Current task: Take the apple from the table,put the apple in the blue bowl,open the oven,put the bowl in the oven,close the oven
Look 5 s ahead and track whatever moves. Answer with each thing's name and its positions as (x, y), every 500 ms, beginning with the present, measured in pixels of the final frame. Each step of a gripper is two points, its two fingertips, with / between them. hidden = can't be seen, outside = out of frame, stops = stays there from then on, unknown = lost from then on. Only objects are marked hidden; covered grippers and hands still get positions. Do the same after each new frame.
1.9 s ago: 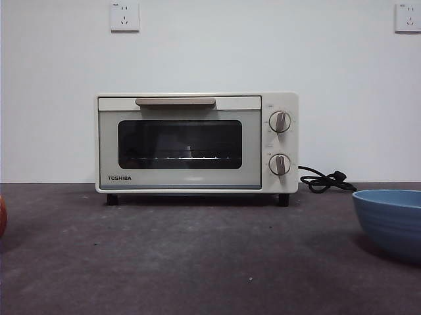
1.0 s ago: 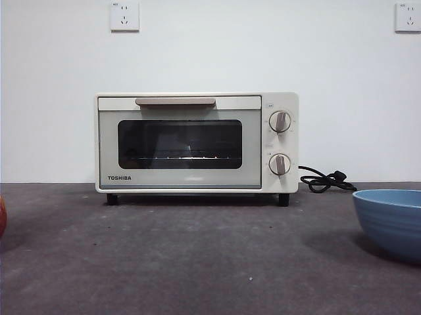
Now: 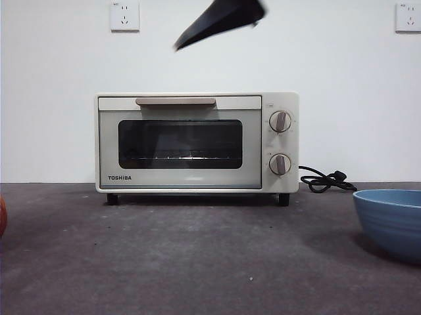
red apple: (2, 217) (2, 217) (2, 217) (2, 217) (7, 219) (66, 108) (159, 62) (291, 88) (387, 119) (403, 164) (404, 190)
right gripper: (112, 0)/(175, 49) (6, 48)/(78, 96) (0, 150)/(25, 176) (0, 193)/(13, 211) (0, 209)/(12, 209) (27, 100)/(93, 100) (127, 54)/(183, 57) (262, 83)/(312, 76) (356, 112)/(413, 106) (373, 153)/(420, 147) (376, 181)/(420, 175)

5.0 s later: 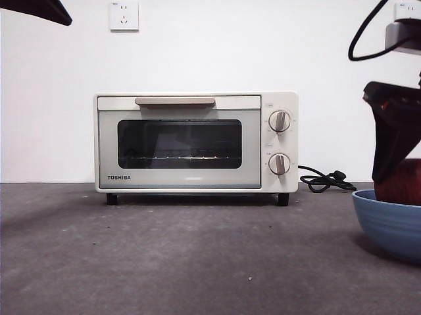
red apple: (405, 191) (406, 208) (406, 214) stops
oven door with glass window: (180, 142) (180, 142) (180, 142) (180, 142) (180, 142) (178, 143) (177, 145) (172, 163) (169, 185) (167, 194) (167, 194)
left gripper: (68, 25)/(72, 21) (110, 49)/(112, 46) (143, 78)/(146, 75) (153, 95)/(157, 92) (154, 98)/(158, 96) (153, 101)/(157, 98) (159, 109)/(163, 105) (155, 140)/(159, 137) (157, 137)/(162, 133) (125, 77)/(131, 71) (84, 44)/(93, 38)
right gripper: (376, 182)/(420, 176) (370, 191)/(420, 190) (363, 192)/(420, 198) (357, 189)/(420, 200) (353, 168)/(420, 181) (367, 81)/(420, 96) outside outside outside outside outside

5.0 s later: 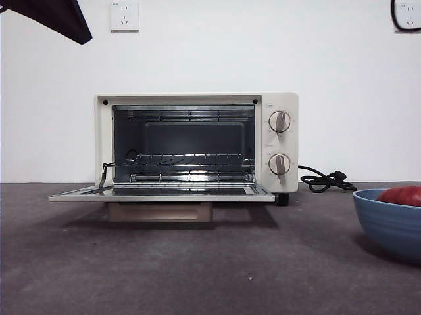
red apple: (405, 214) (405, 214) (407, 212) (387, 203) (269, 107) (215, 117) (222, 122) (220, 131) (214, 134) (210, 136) (210, 136)
blue bowl: (395, 224) (395, 224) (397, 223) (382, 216) (267, 118) (214, 127) (220, 132) (218, 139) (215, 141) stops
left gripper: (83, 44)/(91, 39) (76, 44)/(85, 38) (72, 34)/(81, 28) (63, 36)/(73, 30) (36, 53)/(46, 47) (1, 10)/(11, 5) outside outside outside outside outside
right gripper: outside (420, 181)/(420, 184) (420, 215)/(420, 216) (420, 211)/(420, 211) (309, 114)/(312, 116) (249, 127)/(251, 128) (249, 132)/(252, 134) (244, 140)/(248, 142) (239, 138)/(251, 143) (237, 136)/(255, 143) (238, 92)/(261, 100)

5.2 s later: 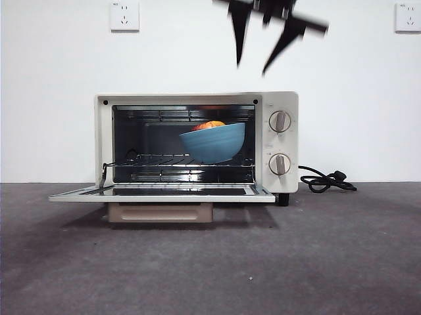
red apple: (210, 136) (210, 136) (210, 136) (210, 136) (211, 135) (212, 134) (214, 126) hidden hidden hidden hidden
blue bowl: (213, 142) (213, 142) (213, 142) (213, 142) (214, 142) (214, 140) (216, 133) (216, 137) stops
oven door with glass window: (167, 194) (167, 194) (167, 194) (167, 194) (167, 192) (169, 188) (175, 157) (179, 144) stops
left gripper: outside (53, 72)/(59, 68) (50, 183)/(55, 179) (45, 219)/(50, 214) (53, 215)/(57, 211) (66, 212)/(69, 209) (92, 171)/(94, 168) (108, 122)/(110, 120) (97, 75)/(99, 73) (74, 26)/(76, 23) outside

